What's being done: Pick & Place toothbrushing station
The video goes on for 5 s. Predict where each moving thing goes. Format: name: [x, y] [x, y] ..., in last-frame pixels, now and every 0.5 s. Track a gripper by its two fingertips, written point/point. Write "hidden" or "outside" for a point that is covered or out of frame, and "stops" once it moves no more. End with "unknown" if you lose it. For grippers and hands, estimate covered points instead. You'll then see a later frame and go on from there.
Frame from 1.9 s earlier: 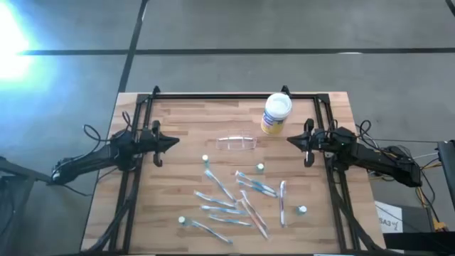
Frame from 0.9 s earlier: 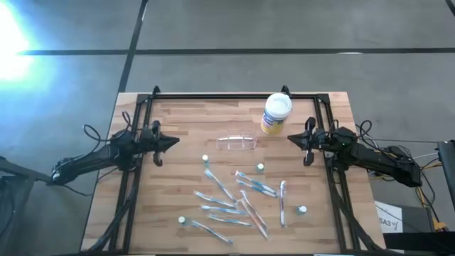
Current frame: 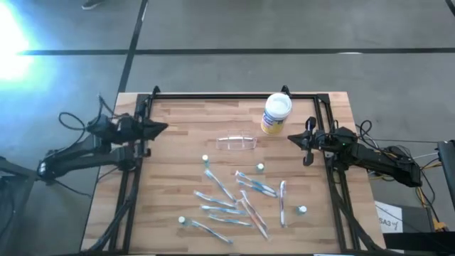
robot's left gripper: [174, 125]/[174, 125] [200, 127]/[200, 128] [212, 126]/[211, 128] [219, 131]/[219, 132] [219, 134]/[218, 137] [216, 147]/[211, 156] [213, 151]/[206, 161] [212, 154]/[204, 163] [213, 156]/[204, 164] stops

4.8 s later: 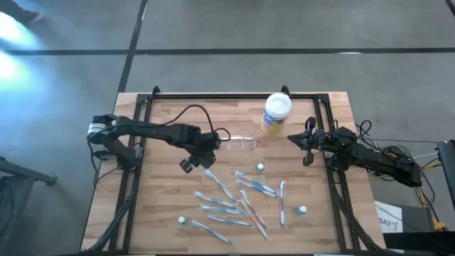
small teal bottle with white cap: hidden hidden [211, 156] [206, 150] [200, 144] [198, 143] [195, 142] [193, 139] [191, 130] [200, 126] [214, 125]
robot's left gripper: [211, 157]/[206, 161] [209, 158]/[206, 161] [210, 151]/[208, 156] [202, 145]/[202, 150] [193, 137]/[194, 142] [188, 140]/[188, 144] [185, 138]/[186, 142] [184, 136]/[184, 139] [181, 128]/[182, 132] [190, 122]/[191, 127] [205, 120]/[206, 125]

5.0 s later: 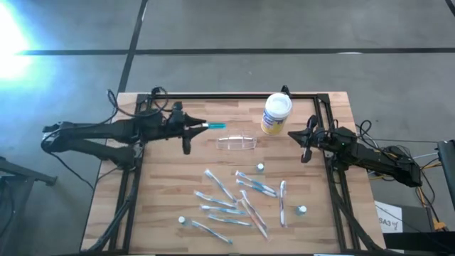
small teal bottle with white cap: [214, 125] [226, 126] [231, 126] hidden hidden hidden hidden hidden hidden hidden hidden
robot's left gripper: [205, 120]/[206, 125] [218, 120]/[220, 125] [228, 119]/[229, 124] [232, 124]/[232, 128] [233, 125]/[234, 130] [233, 124]/[234, 128] [234, 125]/[235, 129] [234, 127]/[235, 131] stops

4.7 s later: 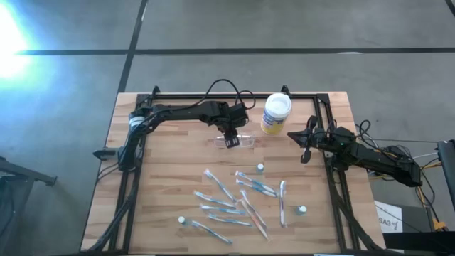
robot's left gripper: [232, 127]/[234, 132] [233, 125]/[236, 133] [227, 120]/[229, 131] [200, 110]/[203, 120] [175, 118]/[175, 118] [170, 121]/[170, 121] [165, 125]/[165, 125] [165, 129]/[165, 129] [174, 135]/[174, 135] [178, 139]/[178, 139] [178, 141]/[178, 141]
robot's right gripper: [287, 134]/[287, 134] [287, 134]/[287, 134] [287, 134]/[287, 134] [287, 134]/[287, 134] [288, 133]/[288, 133] [288, 133]/[288, 133] [288, 133]/[288, 133] [288, 133]/[288, 133] [291, 131]/[291, 130] [297, 122]/[297, 122] [291, 116]/[291, 116]

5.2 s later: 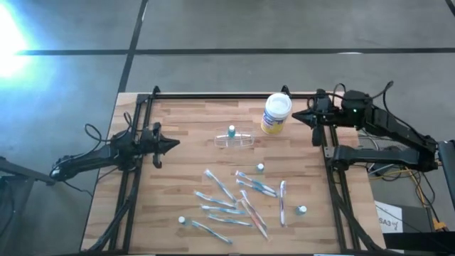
robot's right gripper: [291, 116]/[291, 116] [287, 122]/[287, 122] [276, 137]/[276, 137] [265, 154]/[265, 154] [261, 164]/[263, 160] [258, 168]/[264, 161] [258, 169]/[264, 163] [258, 171]/[264, 165] [257, 172]/[263, 165] [259, 170]/[261, 167] [257, 168]/[258, 165]

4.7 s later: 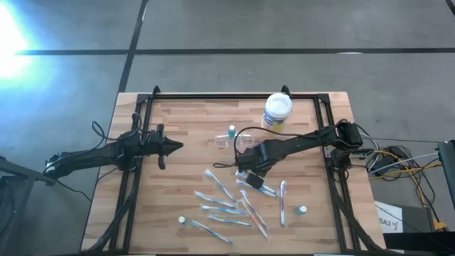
small teal bottle with white cap: hidden hidden hidden [265, 154] [279, 151] [285, 149] [292, 148] [298, 152] [304, 156] [305, 163] [304, 165]
robot's right gripper: [259, 170]/[261, 167] [257, 167]/[259, 164] [267, 161]/[268, 157] [270, 155]/[270, 151] [284, 152]/[284, 148] [290, 149]/[289, 144] [302, 149]/[301, 144] [311, 152]/[310, 147] [312, 158]/[311, 154] [312, 164]/[312, 160] [311, 166]/[310, 163]

